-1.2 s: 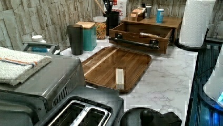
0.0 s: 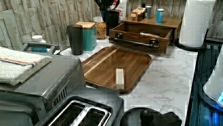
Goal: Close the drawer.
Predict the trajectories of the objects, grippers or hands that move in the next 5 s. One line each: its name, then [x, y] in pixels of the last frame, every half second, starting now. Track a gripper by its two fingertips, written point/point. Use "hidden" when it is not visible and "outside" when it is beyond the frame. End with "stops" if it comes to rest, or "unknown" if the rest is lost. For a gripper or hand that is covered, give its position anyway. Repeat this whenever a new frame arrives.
wooden drawer with black metal handle: [142, 38] [142, 38] [142, 38] [142, 37] [143, 37] [144, 36] [145, 34] [147, 32] [149, 31] stops
black robot gripper: [104, 22]/[105, 22] [106, 35]/[108, 34] [108, 47]/[110, 47] [113, 51]/[115, 51] [121, 50]/[123, 50] [128, 49]/[130, 48] [132, 46]/[134, 45] [134, 41]/[136, 41] [134, 39]/[137, 39] stops

